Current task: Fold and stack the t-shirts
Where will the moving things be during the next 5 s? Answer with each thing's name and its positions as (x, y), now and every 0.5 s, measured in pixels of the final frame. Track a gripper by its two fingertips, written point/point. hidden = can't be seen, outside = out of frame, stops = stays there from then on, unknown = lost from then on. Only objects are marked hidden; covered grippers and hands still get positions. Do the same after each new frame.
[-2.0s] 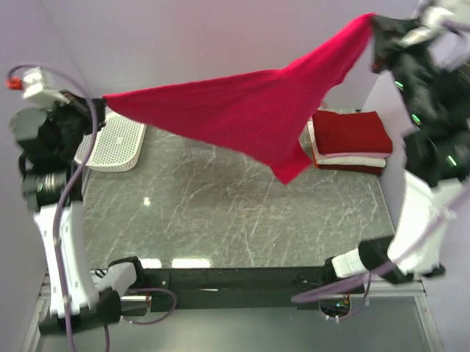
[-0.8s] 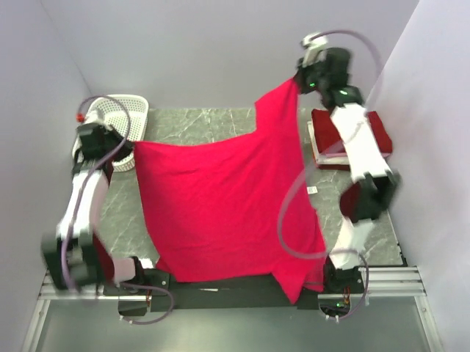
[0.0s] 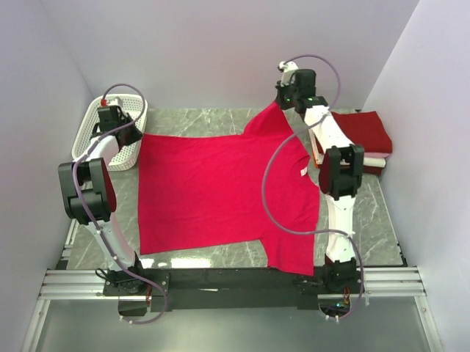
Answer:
bright red t-shirt: (232, 188) (231, 190) (231, 194) (232, 199) (233, 200) stops
robot's left gripper: (143, 135)/(143, 135) (144, 149)/(144, 149) (137, 147)/(137, 147) (134, 152)/(134, 152) (134, 157)/(134, 157) (134, 166)/(134, 166) (135, 171)/(135, 171) (136, 175)/(136, 175) (123, 176)/(139, 169) (119, 171)/(137, 164) (125, 175)/(143, 168)
robot's right gripper: (276, 101)/(276, 101) (291, 117)/(291, 117) (291, 126)/(291, 126) (293, 132)/(293, 132) (295, 141)/(295, 141) (294, 147)/(294, 147) (295, 148)/(295, 148) (296, 148)/(296, 148) (296, 149)/(296, 149) (296, 155)/(296, 155) (296, 162)/(296, 162)

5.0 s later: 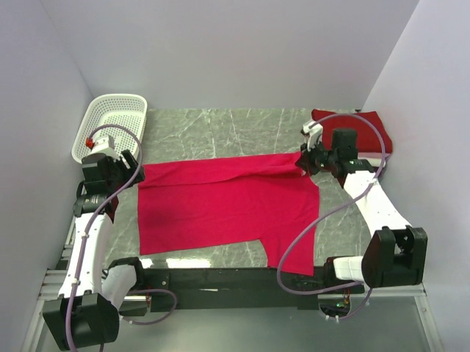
robot's right gripper: (296, 164)/(296, 164) (292, 195)/(299, 183) (276, 158)/(283, 151) (264, 174)/(271, 168) (268, 176)/(276, 170) (271, 176)/(276, 172) (272, 175)/(278, 171) (272, 178)/(278, 175) (274, 179)/(275, 178) (269, 183)/(269, 183) (261, 192)/(264, 187)

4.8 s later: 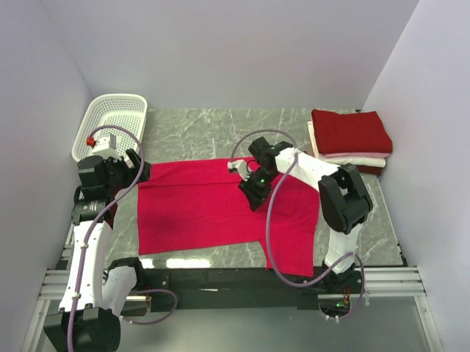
bright red t-shirt: (233, 205) (233, 205) (233, 205) (233, 205) (234, 194) (235, 190) stops
robot's left gripper: (129, 170)/(150, 165) (139, 171)/(156, 166) (165, 164)/(173, 162) (170, 172)/(173, 171) (161, 173)/(164, 172) (145, 139)/(167, 132) (174, 201)/(187, 191) (175, 254)/(188, 242) (165, 257)/(171, 246) (166, 250)/(167, 247) (167, 241)/(167, 241)
robot's right gripper: (253, 209)/(255, 205) (294, 153)/(300, 150) (300, 157)/(306, 154) (302, 156)/(302, 156) (297, 131)/(297, 131) (284, 120)/(297, 113) (290, 214)/(290, 194) (292, 218)/(296, 200) (295, 215)/(300, 199) (298, 216)/(304, 200) (333, 230)/(332, 215)

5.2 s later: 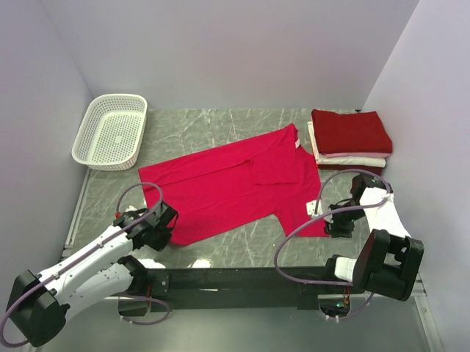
bright red t-shirt: (236, 187) (236, 187) (235, 187) (235, 184) (232, 180) (229, 175) (227, 174) stops
robot's left gripper: (168, 240)/(168, 240) (170, 237)/(170, 237) (171, 236)/(171, 236) (169, 223)/(169, 223) (162, 217)/(162, 217) (154, 213)/(154, 213) (150, 212)/(150, 212) (149, 210)/(149, 210) (148, 209)/(148, 209) (144, 210)/(150, 199) (142, 178)/(156, 165)
robot's right gripper: (331, 237)/(329, 223) (325, 237)/(321, 226) (323, 231)/(323, 231) (318, 204)/(318, 204) (313, 169)/(313, 169) (309, 152)/(309, 152) (299, 141)/(299, 141) (293, 138)/(293, 138) (289, 133)/(289, 133) (281, 133)/(281, 133) (267, 129)/(276, 120)

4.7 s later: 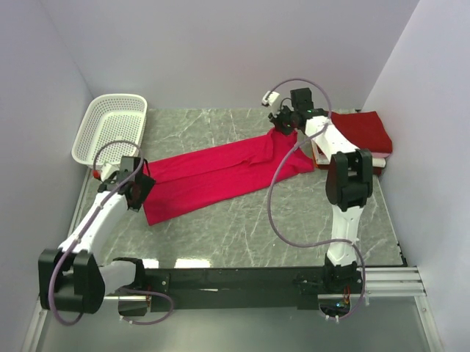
robot's left gripper: (140, 202)/(149, 186) (140, 165)/(158, 157) (144, 177)/(163, 175) (144, 179)/(163, 178) (142, 179)/(162, 178) (142, 179)/(162, 178) (131, 166)/(152, 163) (180, 197)/(189, 192) (203, 197)/(212, 193) stops
robot's right gripper: (275, 130)/(276, 129) (267, 134)/(275, 127) (264, 159)/(273, 155) (264, 161)/(270, 159) (245, 141)/(253, 140) (250, 160)/(255, 153) (209, 213)/(206, 199) (291, 169)/(298, 161) (306, 174)/(312, 167) (309, 171)/(315, 163) (308, 171)/(312, 165)

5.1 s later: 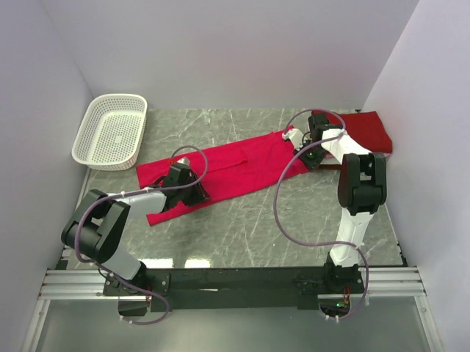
bright red t-shirt: (224, 173) (223, 174) (223, 174) (223, 174) (223, 174) (228, 186) (241, 208) (241, 208) (241, 208) (239, 206) (218, 196)
robot's left gripper: (204, 199)/(209, 197) (190, 204)/(193, 201) (170, 184)/(186, 176) (126, 170)/(151, 163) (121, 175)/(147, 168) (135, 168)/(161, 165) (201, 161)/(217, 159) (236, 152)/(246, 152) (241, 155)/(248, 155) (242, 154)/(242, 154) (192, 150)/(198, 147)
robot's right gripper: (309, 170)/(310, 168) (310, 168)/(311, 166) (287, 164)/(290, 156) (193, 217)/(188, 206) (182, 213)/(180, 206) (212, 231)/(212, 231) (269, 243)/(265, 233) (298, 192)/(303, 185) (296, 194)/(301, 187) (296, 194)/(301, 187) (290, 189)/(297, 184)

